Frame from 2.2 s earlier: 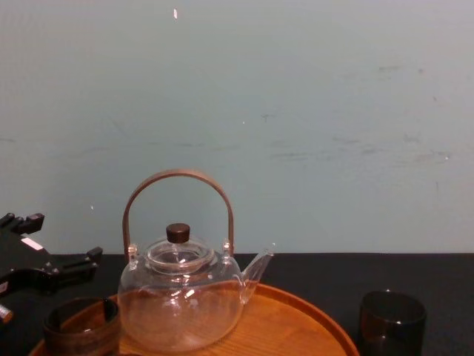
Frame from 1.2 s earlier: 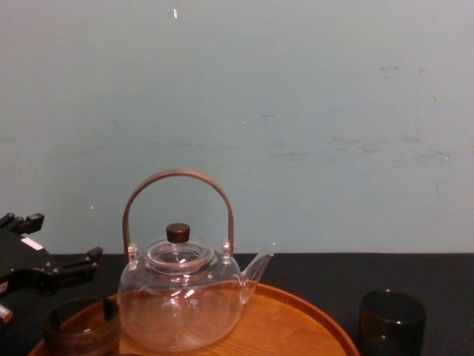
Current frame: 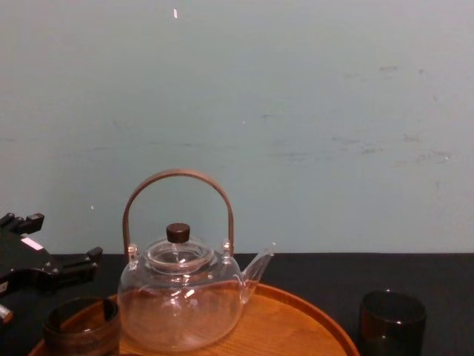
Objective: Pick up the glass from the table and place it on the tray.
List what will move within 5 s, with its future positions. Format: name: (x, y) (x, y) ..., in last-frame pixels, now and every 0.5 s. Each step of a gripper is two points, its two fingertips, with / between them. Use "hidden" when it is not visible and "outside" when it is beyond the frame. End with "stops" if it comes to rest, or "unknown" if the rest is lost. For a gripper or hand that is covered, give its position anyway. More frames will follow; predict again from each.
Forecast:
dark tinted glass cup: hidden hidden (437, 340) (375, 322) (316, 325) (283, 337) (267, 348) (267, 354) hidden hidden hidden
right gripper: outside outside (418, 355)/(441, 311) (349, 339)/(376, 285) (287, 346)/(317, 288) (257, 353)/(285, 311) (243, 355)/(269, 335) (244, 355)/(270, 352) (247, 355)/(273, 355) stops

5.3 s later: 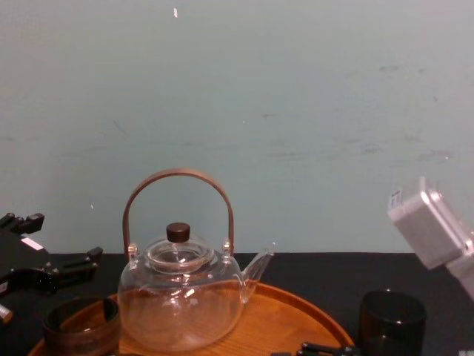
right gripper: (244, 355)/(274, 355) (304, 355)/(330, 352) (376, 355)/(396, 344) (438, 355)/(461, 324) (445, 355)/(473, 315) (426, 346)/(464, 310) (395, 344)/(438, 309) (377, 341)/(417, 307) (367, 339)/(404, 305) (364, 339)/(401, 307) (366, 334)/(402, 304)

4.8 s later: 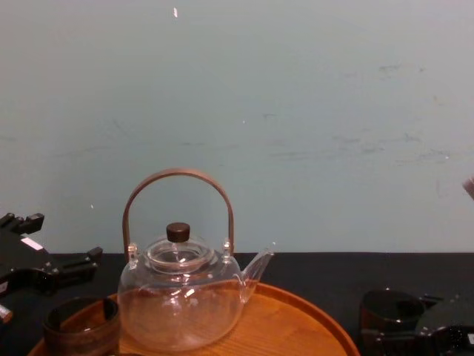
dark tinted glass cup: (392, 326) (394, 319) (397, 298) (372, 255) (324, 268) (301, 295) (294, 321) (294, 328) (295, 330) stops
right gripper: (364, 339)/(401, 308) (368, 329)/(403, 299) (370, 304)/(405, 276) (346, 265)/(380, 231) (298, 279)/(332, 244) (276, 309)/(308, 271) (269, 339)/(301, 299) (268, 347)/(301, 308) (269, 351)/(302, 311) (270, 355)/(304, 313) (282, 349)/(318, 306)

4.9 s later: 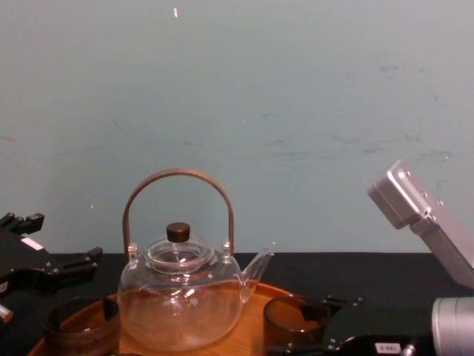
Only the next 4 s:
right gripper: (269, 355)/(304, 312) (317, 329)/(356, 288) (365, 301)/(408, 264) (413, 274)/(459, 240) (429, 272)/(473, 240) (430, 279)/(473, 245) stops

